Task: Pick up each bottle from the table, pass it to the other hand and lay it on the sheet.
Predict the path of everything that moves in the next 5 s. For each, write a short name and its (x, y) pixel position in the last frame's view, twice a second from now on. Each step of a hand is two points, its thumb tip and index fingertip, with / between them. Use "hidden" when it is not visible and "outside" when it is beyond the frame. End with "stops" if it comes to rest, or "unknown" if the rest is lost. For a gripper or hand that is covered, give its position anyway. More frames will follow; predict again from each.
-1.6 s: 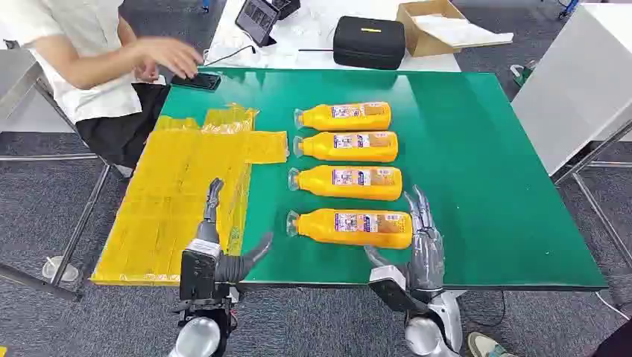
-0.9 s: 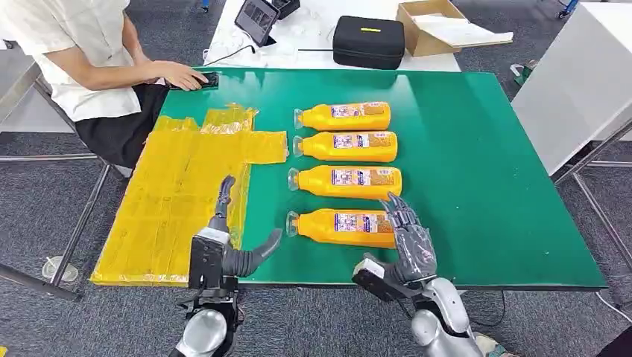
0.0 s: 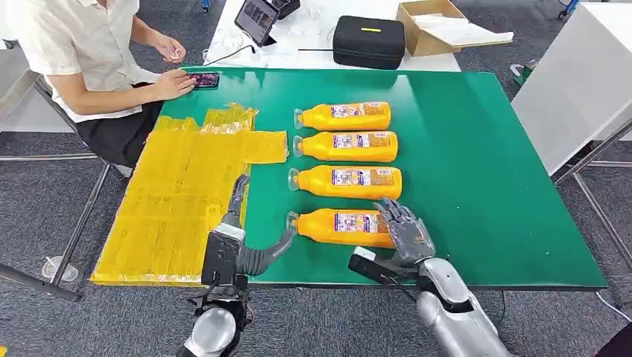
orange detergent bottle: (353, 228) (351, 223) (350, 219) (339, 216) (313, 215) (286, 213) (274, 212) (271, 211) (266, 209) (228, 201) (182, 191)
left robot hand: (293, 228)/(246, 176) (294, 227)/(247, 173) (295, 226)/(249, 171) (295, 227)/(249, 173) (294, 229)/(248, 182) (294, 231)/(247, 191) (292, 229)/(249, 194) (290, 226)/(251, 193) (285, 223)/(253, 192) (251, 212)/(218, 182) (210, 199)/(175, 170)
right robot hand: (359, 251)/(375, 202) (365, 246)/(378, 204) (371, 242)/(381, 205) (364, 243)/(372, 207) (338, 250)/(346, 208) (312, 258)/(320, 209) (296, 262)/(306, 209) (288, 262)/(300, 207) (280, 270)/(295, 202) (341, 250)/(382, 202) (418, 223)/(492, 204)
human hand on the left: (184, 73)/(196, 78) (183, 78)/(194, 84) (181, 82)/(192, 89) (182, 84)/(192, 92) (185, 81)/(197, 89) (187, 78)/(201, 86) (188, 72)/(201, 81) (186, 64)/(199, 75) (190, 69)/(204, 76) (187, 80)/(200, 85) (183, 91)/(192, 96)
human hand on the right: (179, 51)/(182, 59) (169, 62)/(173, 68) (159, 72)/(163, 77) (153, 77)/(157, 83) (153, 76)/(156, 83) (152, 75)/(155, 83) (154, 77)/(154, 85) (157, 80)/(155, 89) stops

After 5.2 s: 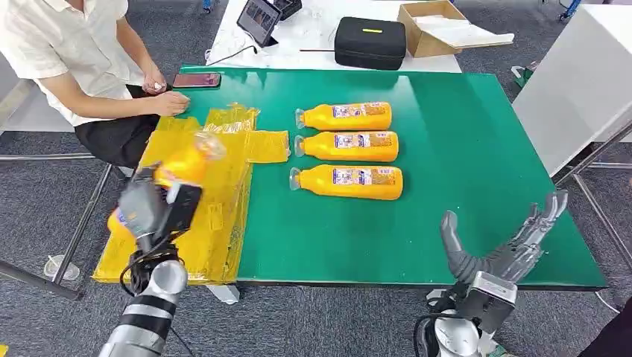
orange detergent bottle: (164, 187) (205, 211) (223, 214) (224, 207) (221, 211) (218, 210) (218, 212) (209, 209) (206, 118) (206, 111) (206, 111)
orange detergent bottle: (349, 181) (349, 181) (349, 181) (349, 181) (349, 181) (349, 181) (368, 211) (366, 209) (365, 211) (365, 207) (362, 193)
left robot hand: (194, 193)/(158, 166) (227, 226)/(213, 189) (245, 234)/(241, 190) (248, 227)/(245, 187) (247, 231)/(245, 185) (255, 240)/(251, 179) (263, 240)/(257, 178) (303, 235)/(273, 182) (313, 233)/(278, 183) (316, 230)/(279, 178) (318, 229)/(280, 177)
right robot hand: (449, 212)/(536, 205) (430, 211)/(507, 199) (420, 210)/(490, 195) (417, 209)/(486, 195) (417, 214)/(486, 199) (416, 220)/(487, 205) (398, 229)/(465, 193) (377, 231)/(407, 180) (369, 237)/(385, 184) (363, 227)/(379, 184) (376, 212)/(383, 182)
human hand on the left: (182, 96)/(190, 101) (180, 96)/(187, 101) (179, 97)/(187, 102) (179, 97)/(187, 103) (198, 107)/(206, 114) (301, 166)/(306, 178) (322, 199)/(330, 217) (236, 196)/(248, 213) (216, 105)/(228, 116) (151, 56)/(157, 65) (133, 63)/(141, 71)
human hand on the right: (158, 85)/(160, 92) (158, 87)/(161, 93) (159, 89)/(162, 94) (161, 90)/(163, 95) (164, 88)/(165, 95) (166, 85)/(166, 93) outside (166, 84)/(163, 93) (162, 79)/(164, 87) (151, 63)/(156, 72) (144, 72)/(150, 80)

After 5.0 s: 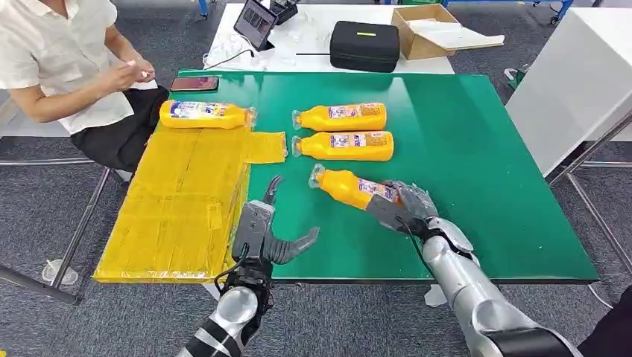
orange detergent bottle: (362, 193) (345, 195) (314, 204) (294, 211) (275, 208) (248, 202) (222, 196) (198, 202) (191, 208) stops
left robot hand: (318, 229)/(280, 177) (321, 241)/(291, 200) (323, 237)/(291, 205) (321, 225)/(285, 199) (302, 218)/(268, 191) (275, 213)/(241, 181) (247, 207)/(215, 172) (224, 213)/(206, 175) (218, 221)/(208, 177) (220, 227)/(216, 177) (236, 213)/(230, 163)
right robot hand: (376, 212)/(383, 182) (354, 225)/(366, 189) (326, 244)/(335, 199) (304, 254)/(314, 209) (349, 257)/(366, 216) (435, 259)/(458, 223) (521, 261)/(549, 229) (523, 247)/(545, 229) (492, 227)/(525, 226) (470, 217)/(517, 224) (469, 218)/(520, 226)
human hand on the left: (133, 63)/(141, 71) (75, 20)/(71, 21) outside (190, 68)/(201, 74) (197, 70)/(208, 76) (209, 74)/(220, 80) (221, 78)/(231, 83) (242, 71)/(250, 75) (283, 105)/(291, 114) (308, 134)/(314, 146) (312, 139)/(317, 149)
human hand on the right: (144, 72)/(150, 80) (142, 76)/(149, 83) (137, 73)/(144, 81) (134, 41)/(142, 49) outside outside outside outside outside (201, 9)/(206, 3) (198, 29)/(203, 31)

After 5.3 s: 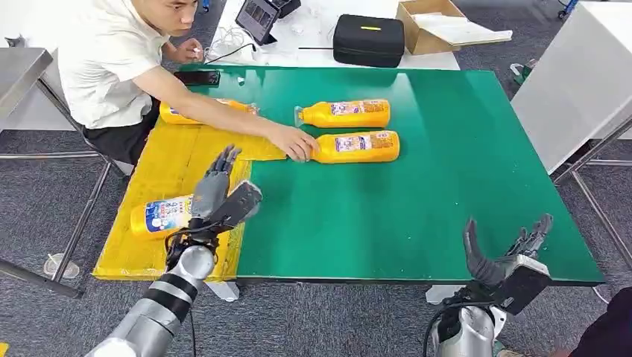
orange detergent bottle: (190, 212) (191, 212) (188, 205) (189, 170) (195, 134) stops
orange detergent bottle: (351, 147) (364, 209) (361, 206) (358, 206) (357, 205) (359, 201) (361, 197) (351, 198) (321, 206) (292, 213) (279, 213)
left robot hand: (252, 195)/(240, 149) (265, 197)/(235, 140) (303, 232)/(266, 173) (311, 234)/(273, 174) (313, 233)/(274, 173) (314, 230)/(274, 170) (314, 227)/(274, 167) (312, 223)/(273, 166) (307, 220)/(272, 168) (302, 216)/(270, 170) (296, 211)/(278, 177)
right robot hand: (471, 220)/(524, 229) (391, 215)/(423, 166) (382, 228)/(402, 182) (376, 233)/(390, 187) (375, 231)/(388, 185) (380, 227)/(392, 186) (384, 223)/(396, 188) (375, 227)/(386, 192) (343, 242)/(355, 203) (312, 257)/(324, 213) (299, 262)/(311, 215)
human hand on the left: (315, 142)/(319, 151) (321, 194)/(327, 207) (268, 178)/(274, 196) (192, 131)/(201, 140) (176, 57)/(186, 51) outside outside outside outside (166, 25)/(176, 23) (228, 70)/(239, 72)
human hand on the right: (195, 49)/(200, 59) (199, 48)/(202, 57) (193, 43)/(197, 52) (175, 28)/(181, 38) (160, 27)/(168, 36) (157, 41)/(163, 49) (153, 54)/(159, 61) (152, 65)/(156, 72) (153, 71)/(157, 79) (154, 78)/(158, 87) outside

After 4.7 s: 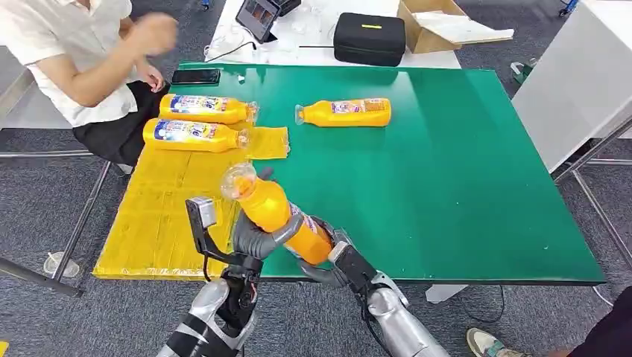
orange detergent bottle: (280, 216) (278, 211) (272, 211) (233, 206) (195, 202) (177, 202) (185, 206) stops
orange detergent bottle: (346, 115) (346, 115) (346, 115) (346, 115) (346, 115) (346, 115) (346, 115) (346, 115) (350, 115) (350, 175) (357, 199)
left robot hand: (300, 215)/(270, 171) (293, 209)/(284, 180) (291, 206)/(278, 182) (258, 208)/(246, 178) (224, 210)/(215, 173) (205, 218)/(201, 172) (207, 229)/(211, 176) (220, 224)/(220, 171) (240, 197)/(207, 146) (283, 203)/(245, 161) (306, 210)/(267, 165)
right robot hand: (299, 263)/(311, 217) (298, 260)/(311, 213) (313, 249)/(319, 202) (363, 248)/(381, 198) (413, 247)/(444, 194) (440, 245)/(476, 189) (433, 240)/(467, 185) (433, 237)/(467, 182) (398, 216)/(438, 166) (375, 221)/(401, 172) (362, 223)/(381, 177)
human hand on the left: (166, 25)/(176, 23) (270, 100)/(281, 106) (273, 104)/(284, 112) (272, 104)/(283, 114) (271, 105)/(282, 115) (272, 106)/(283, 116) (283, 103)/(292, 117) (299, 100)/(305, 116) (308, 109)/(312, 123) (300, 169)/(305, 184) (307, 182)/(309, 200)
human hand on the right: (155, 81)/(158, 90) outside (149, 81)/(147, 91) (153, 81)/(154, 91) (156, 82)/(162, 91) (159, 82)/(167, 92) (162, 83)/(170, 92) (164, 83)/(172, 92) (162, 82)/(170, 91) outside outside
human hand with red bracelet: outside outside outside outside outside (557, 151)/(545, 156) (574, 159)/(563, 165) outside outside outside outside

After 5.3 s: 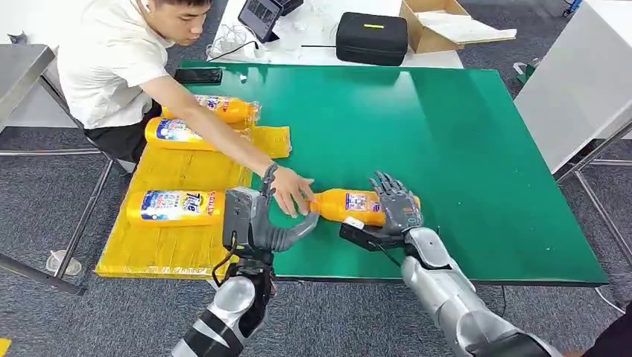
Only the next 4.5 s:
orange detergent bottle: (188, 208) (185, 182) (190, 161) (192, 155) (192, 152) stops
orange detergent bottle: (363, 206) (363, 204) (360, 199) (349, 197) (337, 197) (324, 196) (304, 207) (305, 206) (304, 205) (301, 199)
left robot hand: (316, 213)/(275, 165) (325, 218)/(285, 166) (328, 220)/(289, 167) (327, 222)/(290, 173) (327, 225)/(292, 181) (326, 227)/(293, 188) (330, 217)/(288, 191) (326, 209)/(286, 187) (323, 206)/(283, 184) (315, 200)/(275, 177)
right robot hand: (355, 223)/(371, 178) (355, 218)/(371, 177) (362, 215)/(377, 182) (354, 222)/(369, 186) (341, 230)/(357, 190) (329, 238)/(346, 194) (312, 251)/(325, 202) (310, 247)/(326, 201) (309, 242)/(329, 195) (357, 222)/(391, 181)
human hand on the left: (313, 181)/(314, 200) (226, 166)/(228, 185) (211, 143)/(217, 160) (204, 121)/(212, 136) (194, 101)/(203, 112) (185, 80)/(193, 88) stops

